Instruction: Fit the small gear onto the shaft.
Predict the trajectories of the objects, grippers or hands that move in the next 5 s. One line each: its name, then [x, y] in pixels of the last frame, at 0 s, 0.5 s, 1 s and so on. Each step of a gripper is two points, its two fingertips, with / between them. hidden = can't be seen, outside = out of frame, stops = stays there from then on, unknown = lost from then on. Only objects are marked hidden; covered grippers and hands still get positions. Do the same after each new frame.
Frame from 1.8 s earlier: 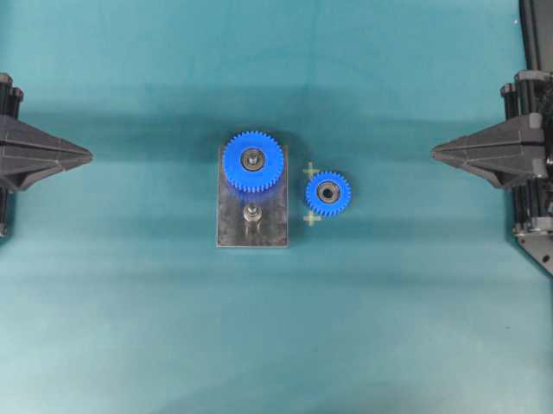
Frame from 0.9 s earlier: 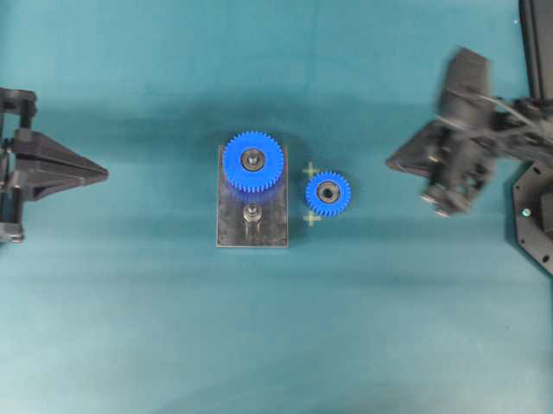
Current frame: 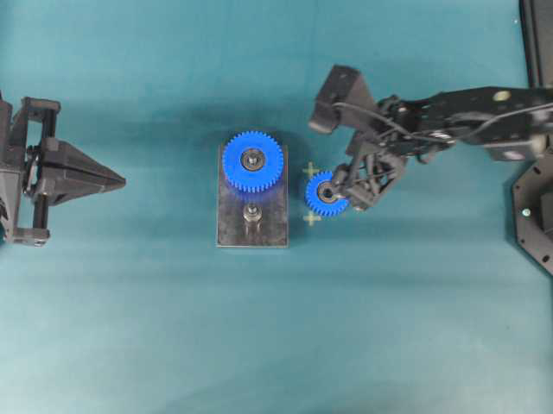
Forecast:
small blue gear: [327, 193] [327, 194] [327, 194] [317, 192] [286, 198] [261, 205] [253, 207] stops
robot's right gripper: [333, 187]/[353, 148] [333, 191]/[352, 151] [329, 191]/[347, 153] [327, 179]/[335, 162] [291, 197]/[297, 177] [259, 198]/[266, 178] [255, 200]/[262, 180] [254, 199]/[261, 180] [252, 202]/[262, 175] [238, 190]/[247, 168] [242, 187]/[242, 187]

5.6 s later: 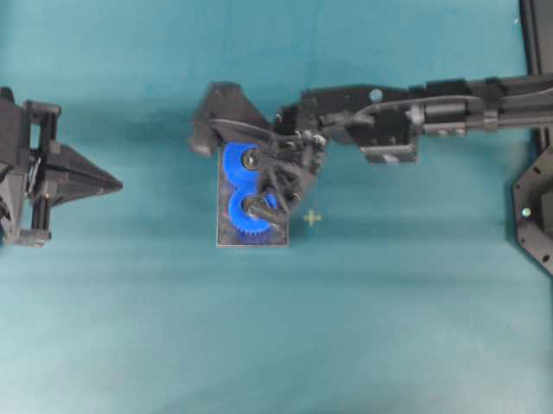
robot's right gripper: [284, 188]/[284, 188] [275, 198]/[275, 198] [243, 187]/[243, 187] [276, 195]/[276, 195] [258, 195]/[258, 195] [257, 185]/[257, 185] [315, 225]/[315, 225] [327, 194]/[327, 194] [321, 194]/[321, 194] stops

